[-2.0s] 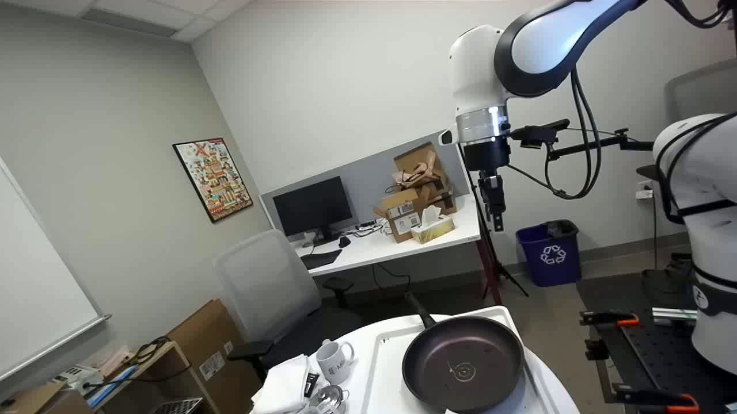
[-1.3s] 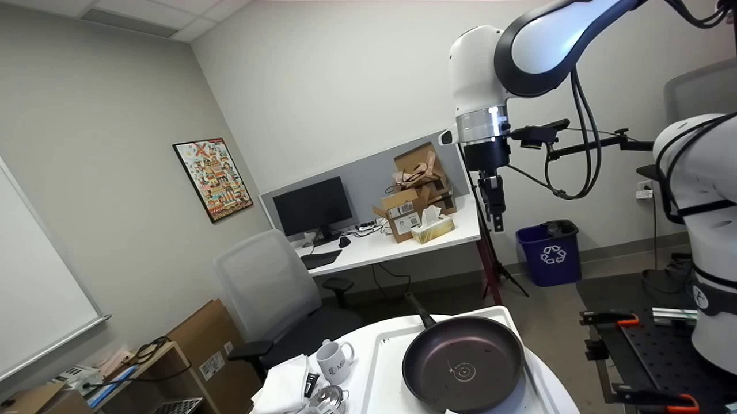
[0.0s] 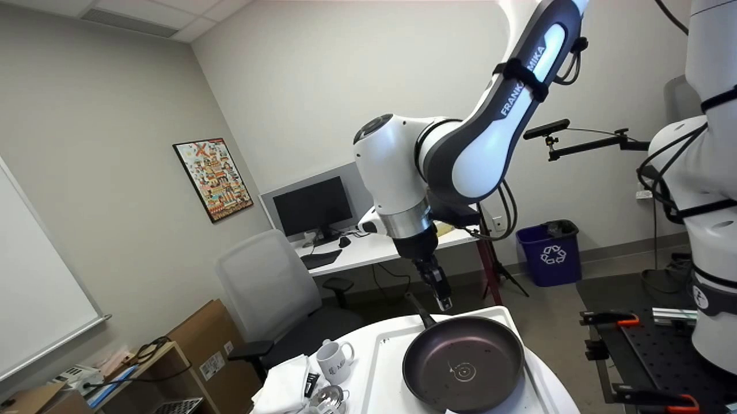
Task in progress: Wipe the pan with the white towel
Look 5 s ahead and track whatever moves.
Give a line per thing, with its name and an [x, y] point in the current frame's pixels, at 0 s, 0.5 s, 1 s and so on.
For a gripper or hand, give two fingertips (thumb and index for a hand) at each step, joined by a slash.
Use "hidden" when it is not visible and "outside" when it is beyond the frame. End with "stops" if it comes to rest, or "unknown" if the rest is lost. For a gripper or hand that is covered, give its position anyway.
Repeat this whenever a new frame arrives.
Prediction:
human hand: outside outside outside outside outside outside [724, 49]/[709, 58] [724, 50]/[708, 61] [722, 56]/[707, 67] [716, 59]/[701, 71] [707, 48]/[689, 64]
gripper: [425, 278]/[443, 305] [415, 319]/[441, 344] [421, 359]/[453, 377] [423, 367]/[455, 380] [424, 369]/[456, 383] [441, 402]/[477, 411] outside outside outside outside outside

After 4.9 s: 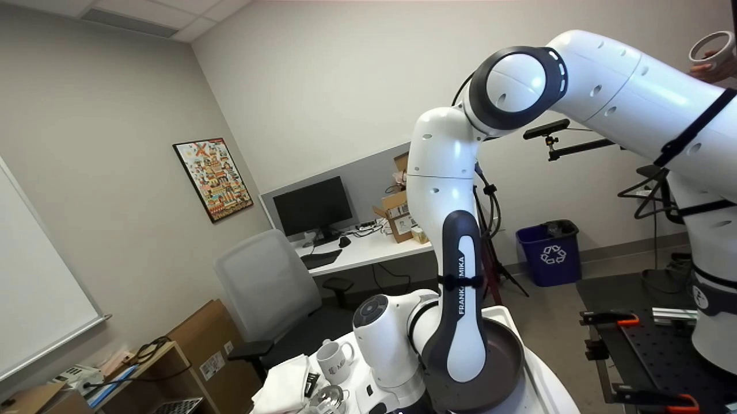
human hand: [708, 54]/[691, 71] [705, 39]/[687, 53] [703, 53]/[689, 64] [704, 65]/[693, 74] [715, 76]/[705, 84] [715, 78]/[706, 87] [717, 75]/[707, 85] [718, 71]/[709, 81] outside outside outside

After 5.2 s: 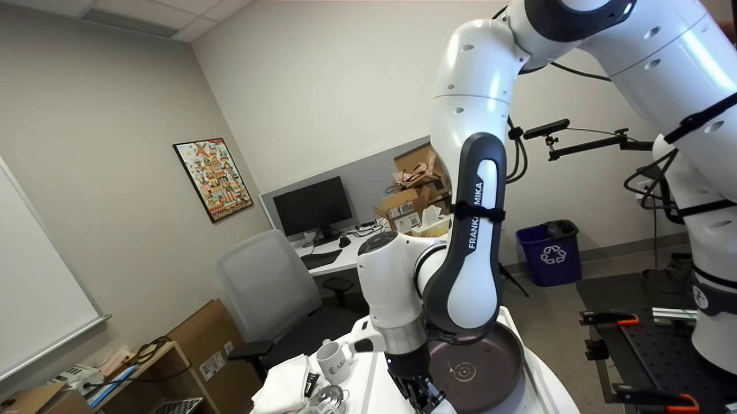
white towel with red stripes: [438, 413] [430, 407] [430, 392] [422, 368] [426, 345] [457, 353] [491, 354] [483, 327] [475, 335] [470, 346] [470, 359]
human hand: outside outside [625, 12]/[617, 18] [620, 19]/[614, 36] [637, 25]/[624, 44] [660, 12]/[650, 28] [652, 5]/[640, 18] [649, 26]/[637, 43] outside outside outside
gripper: outside [420, 382]/[421, 382] [423, 361]/[424, 362] [418, 333]/[418, 334] [424, 307]/[425, 307] [454, 315]/[455, 315] [490, 318]/[491, 318] [483, 295]/[484, 295] [472, 299]/[472, 299] [466, 319]/[466, 319] [465, 335]/[465, 336]

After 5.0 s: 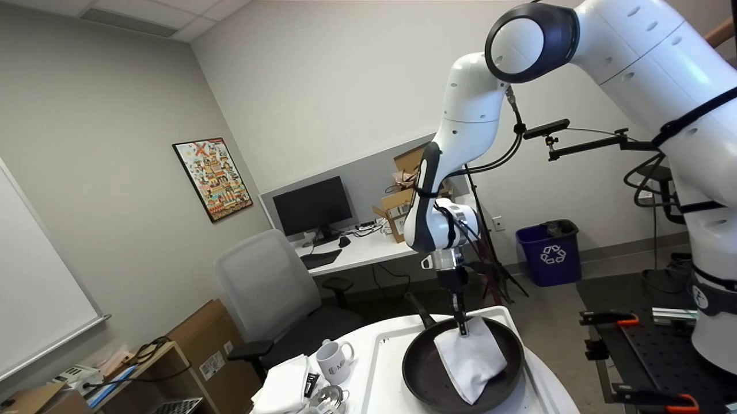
white towel with red stripes: [470, 359] [472, 365] [476, 368] [477, 369] [479, 371] [480, 371] [479, 370] [477, 370] [472, 373] [457, 382] [447, 383]
human hand: outside outside [701, 51]/[694, 63] [703, 43]/[695, 56] [701, 45]/[692, 58] [701, 54]/[693, 65] [700, 55]/[692, 66] [702, 56]/[695, 67] [702, 64]/[696, 74] [698, 72]/[693, 81] [692, 75]/[688, 84]
gripper: [465, 335]/[465, 336] [470, 348]/[470, 349] [474, 360]/[474, 360] [475, 364]/[480, 374] [476, 360]/[490, 384] [477, 360]/[492, 385] [478, 363]/[486, 377] [479, 370]/[481, 374] [475, 374]/[476, 377] [456, 391]/[458, 394] [448, 389]/[449, 392]

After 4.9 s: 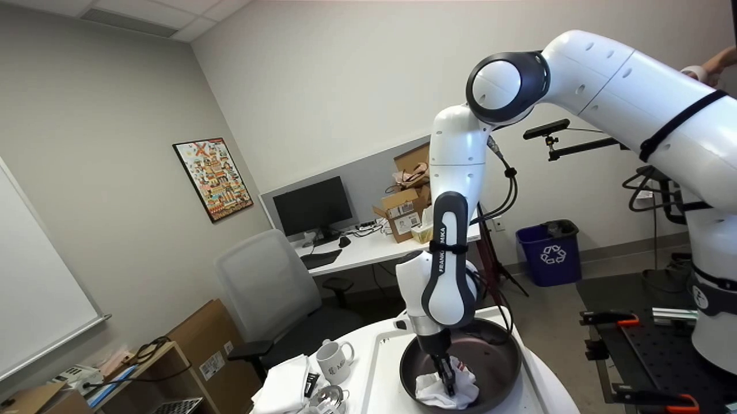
white towel with red stripes: [447, 385] [446, 369] [451, 350] [453, 350] [454, 350] [455, 350] [458, 352] [464, 357] [471, 364] [478, 375] [483, 378]
human hand: [693, 76]/[690, 85] [685, 69]/[679, 79] [679, 66]/[678, 78] [694, 69]/[694, 83] [708, 72]/[709, 88] [723, 74]/[724, 92] [730, 68]/[731, 84] outside outside [727, 53]/[727, 72] [716, 63]/[718, 79]
gripper: [448, 391]/[450, 394] [448, 371]/[450, 374] [453, 352]/[454, 354] [457, 347]/[457, 350] [455, 352]/[456, 355] [457, 353]/[458, 355] [459, 355]/[460, 357] [466, 359]/[467, 362] [471, 364]/[474, 367] [481, 377]/[483, 380] [485, 383]/[488, 387]

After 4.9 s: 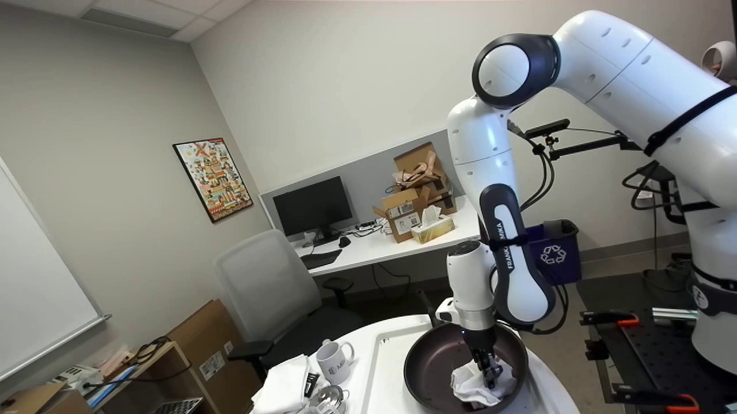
white towel with red stripes: [483, 381] [484, 364] [483, 338] [477, 336] [463, 337] [452, 339] [448, 342] [444, 355] [440, 371] [442, 384] [445, 367]
human hand: [717, 63]/[719, 79] [709, 65]/[713, 77] [709, 68]/[713, 80] [710, 79]/[715, 90] outside outside outside outside outside outside outside
gripper: [486, 384]/[488, 387] [485, 364]/[487, 367] [484, 340]/[485, 342] [480, 338]/[481, 340] [464, 339]/[464, 342] [453, 340]/[453, 343] [449, 342]/[449, 345] [445, 355]/[446, 358] [441, 376]/[442, 379] [444, 389]/[446, 392] [446, 373]/[447, 377]

